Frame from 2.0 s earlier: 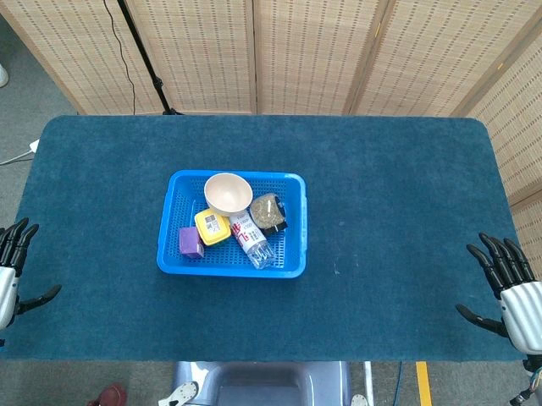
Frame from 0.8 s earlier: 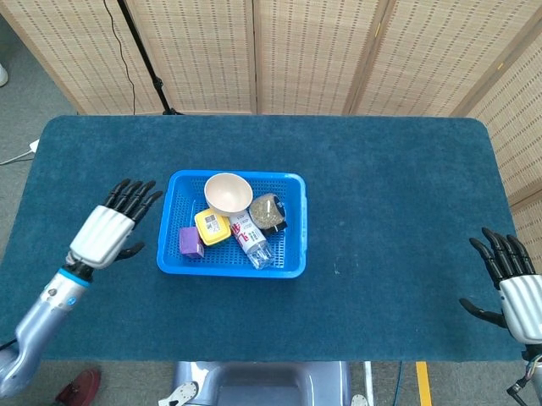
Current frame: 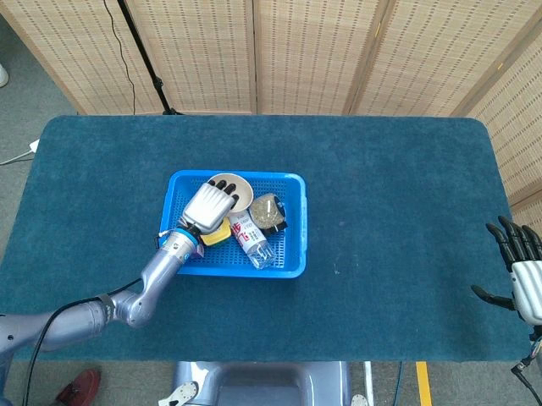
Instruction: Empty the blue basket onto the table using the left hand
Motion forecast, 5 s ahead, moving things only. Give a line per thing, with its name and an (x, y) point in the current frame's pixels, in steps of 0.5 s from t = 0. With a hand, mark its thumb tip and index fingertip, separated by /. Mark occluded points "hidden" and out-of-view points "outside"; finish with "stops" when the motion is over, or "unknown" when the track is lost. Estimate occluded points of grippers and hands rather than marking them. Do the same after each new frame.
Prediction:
beige bowl: (229, 195) (221, 181) (137, 160) (108, 192) (113, 213) (114, 217) stops
green container with yellow lid: (213, 228) (213, 228) (213, 228) (213, 228) (213, 228) (213, 228) (213, 227) (214, 226) (202, 209) (150, 196) (106, 200)
left robot hand: (227, 213)/(238, 197) (227, 206)/(236, 188) (151, 186)/(153, 164) (107, 211)/(108, 190) (136, 227)/(143, 174) (183, 242)/(195, 182) (212, 249)/(223, 191) (217, 245)/(224, 203) (207, 229)/(212, 189) (160, 216)/(158, 175) (117, 218)/(113, 181)
right robot hand: (472, 287)/(486, 224) (470, 288)/(484, 226) (463, 294)/(475, 232) (457, 299)/(465, 237) (458, 299)/(466, 236) (459, 297)/(468, 235) (459, 298)/(468, 234) (458, 298)/(467, 235) (457, 299)/(465, 236) (453, 303)/(460, 240) (450, 306)/(454, 243)

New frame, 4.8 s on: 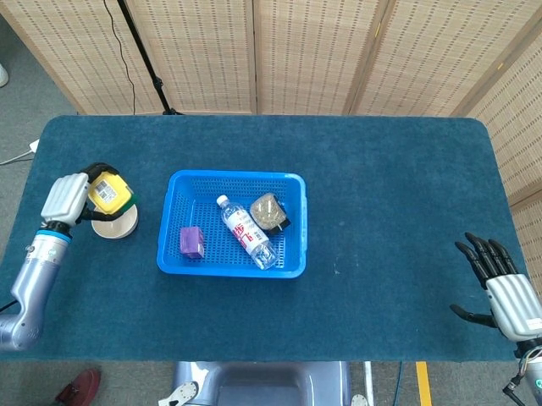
green container with yellow lid: (111, 194) (98, 210) (108, 213) (113, 215) stops
spice jar with black lid: (270, 213) (270, 213) (270, 213) (270, 213) (270, 213) (270, 213) (272, 216) (274, 218) (267, 213) (200, 201) (120, 226)
left robot hand: (124, 211)/(119, 173) (107, 227)/(105, 192) (132, 238)/(136, 185) (168, 245)/(179, 184) (218, 246)/(234, 188) (258, 243)/(269, 187) (270, 240)/(278, 190) (274, 237)/(280, 198) (269, 229)/(274, 198) (202, 222)/(206, 187) (122, 247)/(128, 213)
right robot hand: (451, 306)/(455, 243) (450, 306)/(454, 243) (450, 306)/(455, 243) (451, 305)/(457, 242) (453, 303)/(459, 239) (456, 299)/(462, 235) (456, 296)/(464, 233) (456, 296)/(463, 233) (454, 298)/(461, 235) (449, 304)/(453, 241) (444, 310)/(446, 247)

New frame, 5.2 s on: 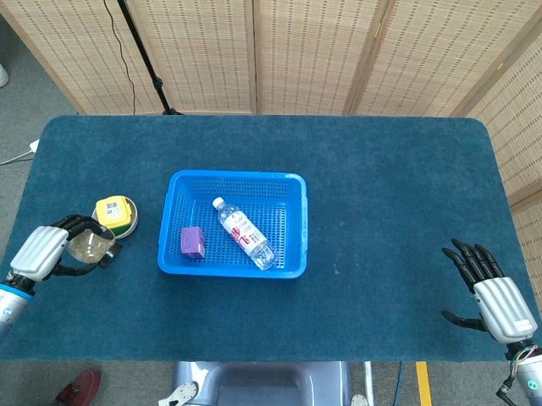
spice jar with black lid: (94, 246) (93, 262) (91, 266) stops
clear water bottle: (246, 235) (246, 235) (246, 235) (246, 235) (246, 235) (244, 238) (247, 230) (196, 239) (144, 261) (139, 272) (146, 273)
left robot hand: (97, 265)/(102, 233) (108, 275)/(115, 223) (150, 263)/(167, 205) (221, 250)/(252, 201) (241, 248)/(271, 208) (244, 250)/(263, 222) (247, 244)/(264, 213) (191, 255)/(208, 223) (140, 277)/(158, 247) (131, 287)/(157, 242) (150, 278)/(179, 227)
right robot hand: (442, 312)/(443, 249) (443, 312)/(444, 249) (444, 310)/(445, 247) (451, 304)/(456, 239) (455, 299)/(462, 235) (455, 299)/(462, 235) (451, 301)/(458, 238) (448, 304)/(451, 241) (444, 308)/(446, 245) stops

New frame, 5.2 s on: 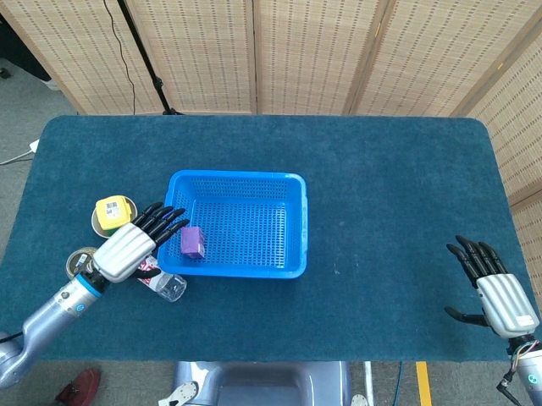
small purple box: (192, 242) (192, 242) (192, 242) (193, 242) (195, 239) (202, 230) (224, 245) (238, 290) (236, 322) (232, 320) (232, 317)
left robot hand: (161, 271)/(189, 221) (188, 258)/(222, 203) (201, 263)/(226, 211) (195, 262)/(218, 212) (196, 252)/(214, 215) (204, 238)/(213, 219) (223, 257)/(235, 240) (234, 303)/(251, 288) (230, 335)/(258, 315) (215, 328)/(256, 294) (206, 315)/(244, 275)

